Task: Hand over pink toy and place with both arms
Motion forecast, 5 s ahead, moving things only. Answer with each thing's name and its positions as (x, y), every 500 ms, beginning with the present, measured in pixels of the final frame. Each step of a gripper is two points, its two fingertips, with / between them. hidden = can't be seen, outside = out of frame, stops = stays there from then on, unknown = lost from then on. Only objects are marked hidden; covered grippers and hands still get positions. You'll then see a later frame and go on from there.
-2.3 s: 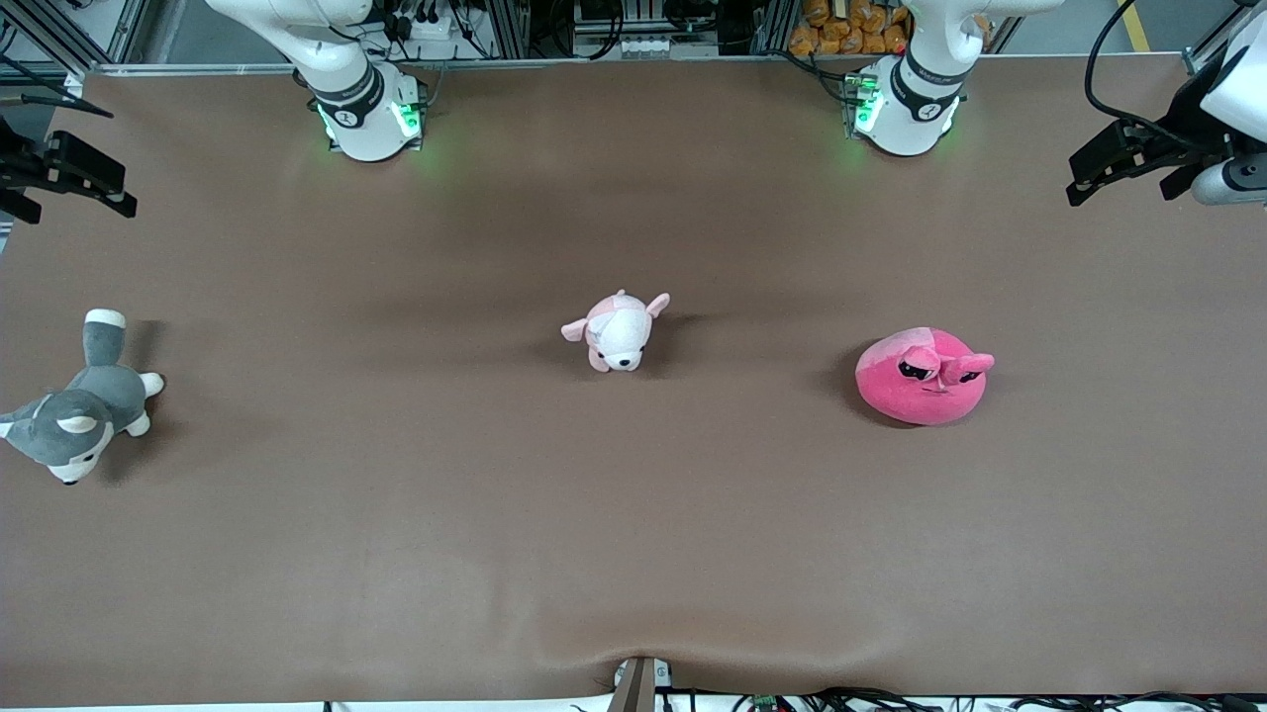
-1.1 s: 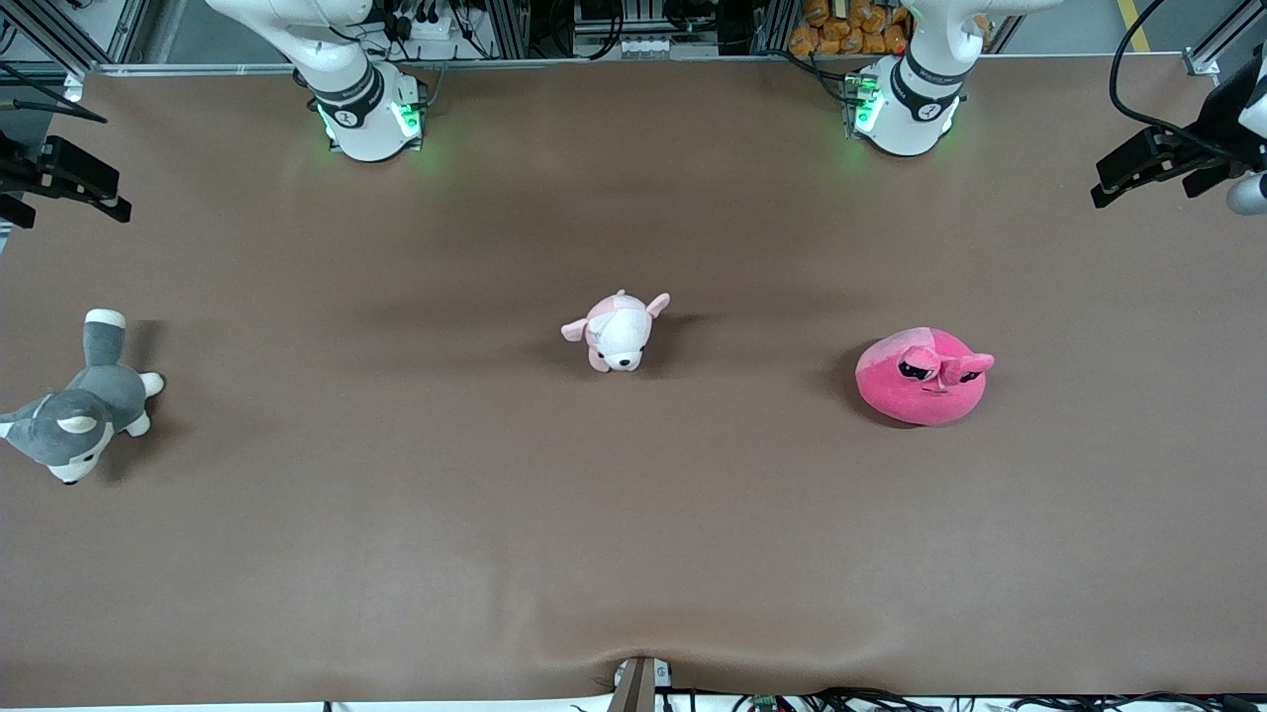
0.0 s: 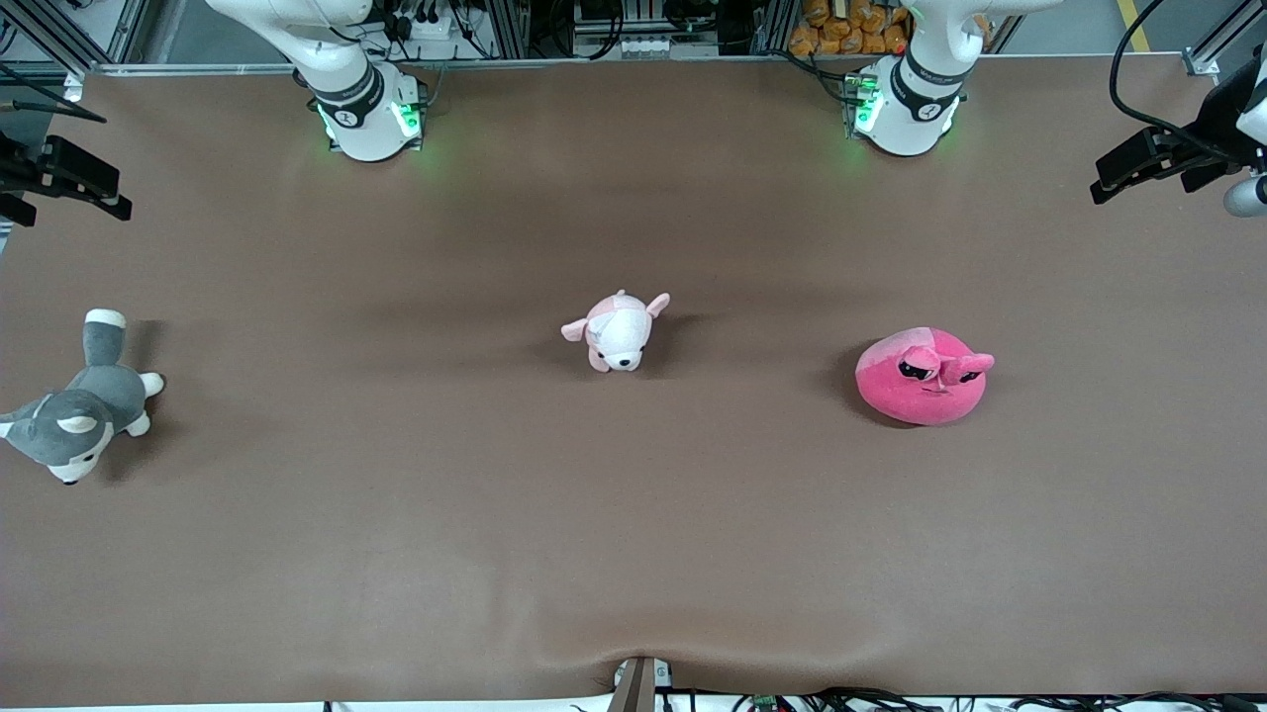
robot's left gripper: (1100, 201)/(1186, 188) (1104, 203)/(1189, 189) (1108, 216)/(1191, 200) (1102, 237)/(1180, 213) (1075, 265)/(1135, 218) (1034, 285)/(1070, 224) (1015, 292)/(1033, 225) (981, 315)/(986, 245) (961, 337)/(967, 270) (996, 368)/(992, 304) (982, 381)/(976, 320)

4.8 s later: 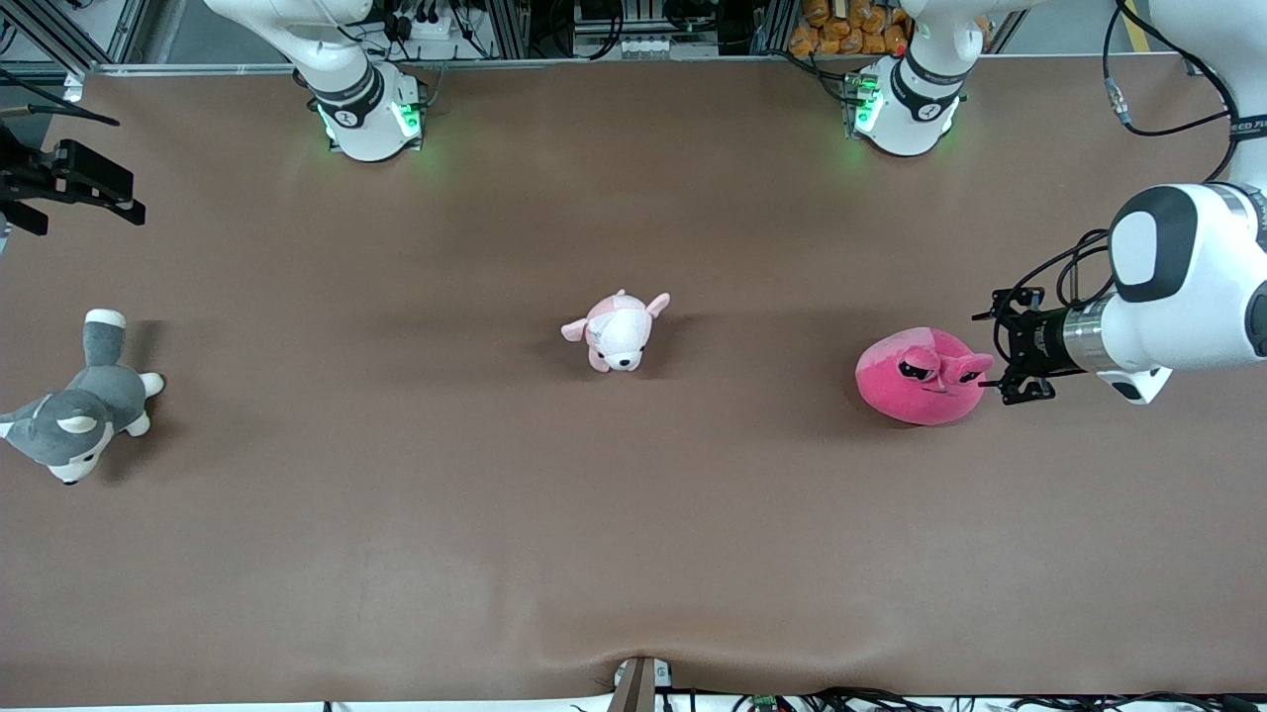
bright pink round plush toy: (923, 376) (923, 376) (923, 376) (923, 381) (925, 390) (914, 394) (840, 376) (753, 362) (693, 357) (693, 360) (626, 365)
robot's left gripper: (984, 378)/(978, 317) (985, 385)/(978, 325) (979, 388)/(973, 336) (970, 377)/(967, 350) (968, 375)/(966, 363) (969, 381)/(968, 374) (908, 362)/(907, 355) (789, 334)/(788, 326) (719, 329)/(717, 321) stops
robot's right gripper: (49, 226)/(139, 216) (54, 226)/(143, 215) (52, 226)/(142, 216) (48, 276)/(133, 267) (75, 288)/(151, 288) (199, 258)/(243, 296) (373, 219)/(384, 293) (584, 257)/(563, 340) (658, 262)/(645, 330) (655, 300)/(651, 319) (635, 322)/(633, 327)

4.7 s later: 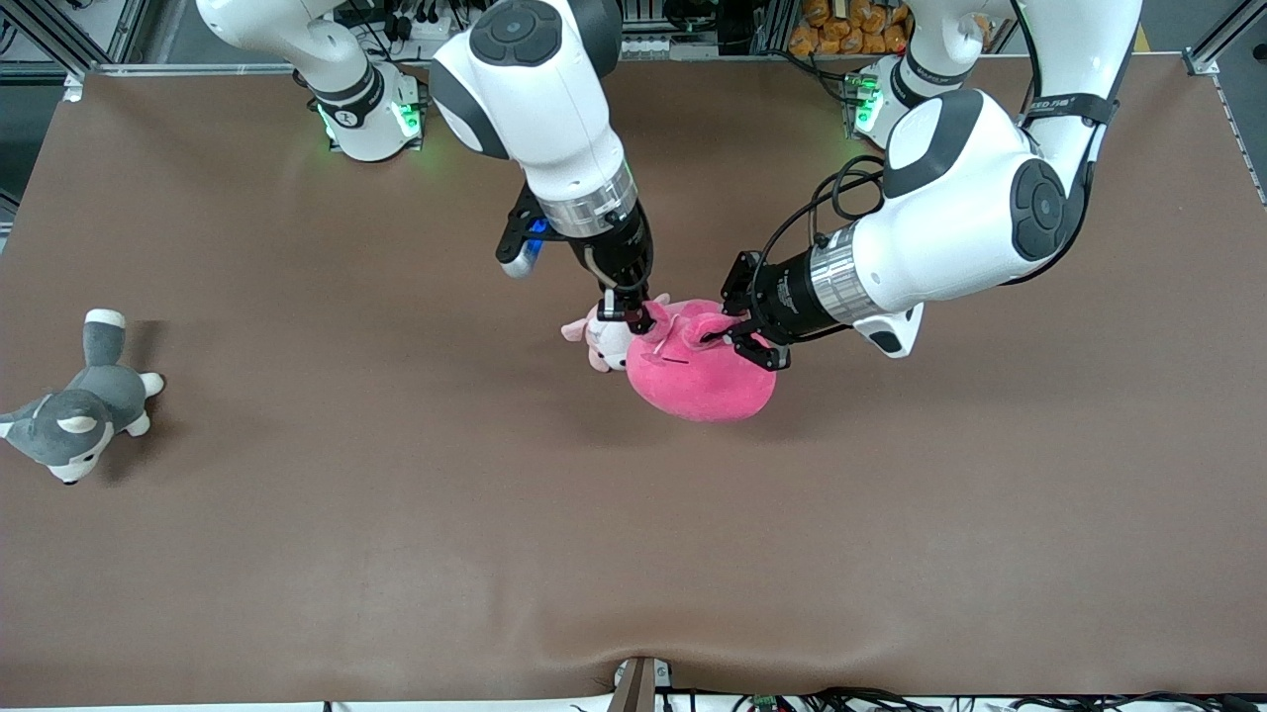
bright pink round plush toy: (701, 362) (584, 366) (466, 371) (330, 375) (306, 362) (302, 368) (296, 375) stops
robot's left gripper: (708, 330)/(706, 322) (723, 351)/(714, 320) (848, 404)/(825, 329) (962, 393)/(966, 321) (1029, 350)/(1073, 296) (1057, 312)/(1121, 278) (1091, 245)/(1173, 228) (1082, 203)/(1165, 189) (1081, 193)/(1163, 178) (1071, 185)/(1155, 171) (1060, 178)/(1142, 166)
robot's right gripper: (645, 314)/(644, 322) (607, 330)/(605, 336) (449, 336)/(447, 343) (248, 332)/(247, 339) (237, 353)/(239, 358) (240, 360)/(243, 366) (182, 313)/(205, 355) (133, 237)/(174, 279) (145, 196)/(221, 217) (53, 221)/(143, 211) (50, 181)/(141, 167)

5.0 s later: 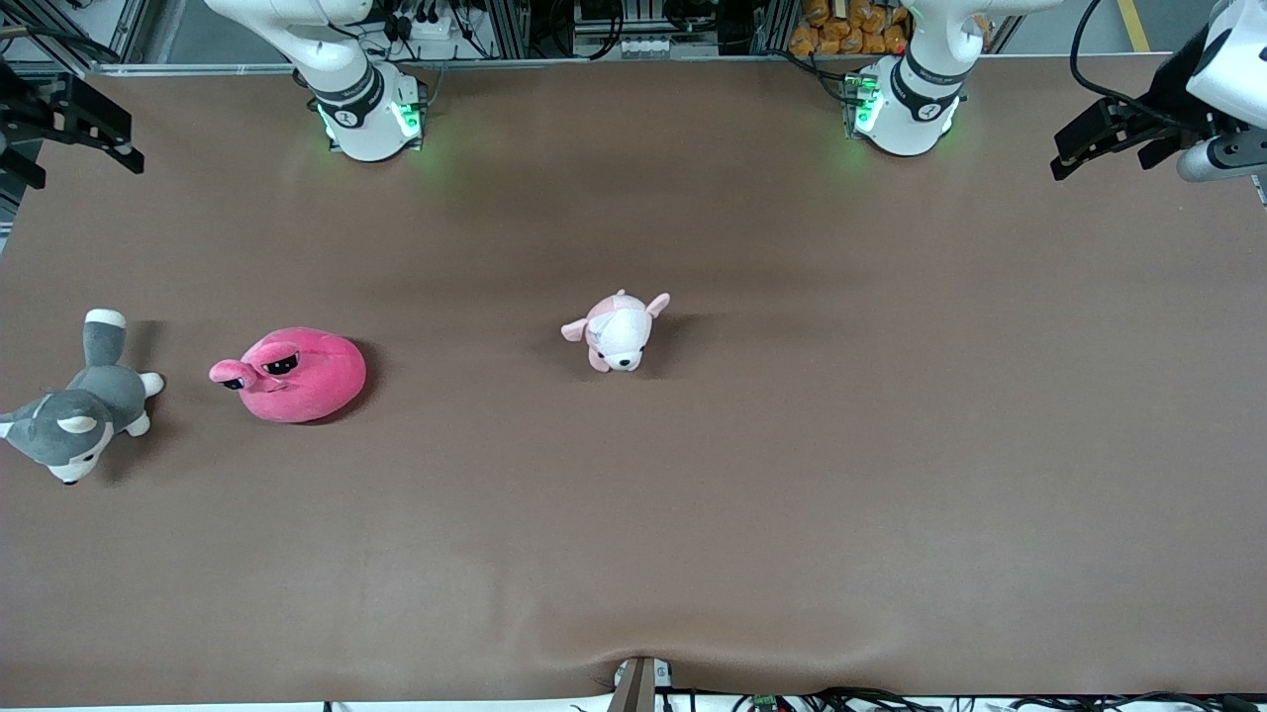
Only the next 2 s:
robot's left gripper: (1060, 178)/(1142, 165) (1064, 179)/(1148, 169) (1083, 187)/(1169, 176) (1091, 203)/(1178, 191) (1093, 202)/(1180, 190)

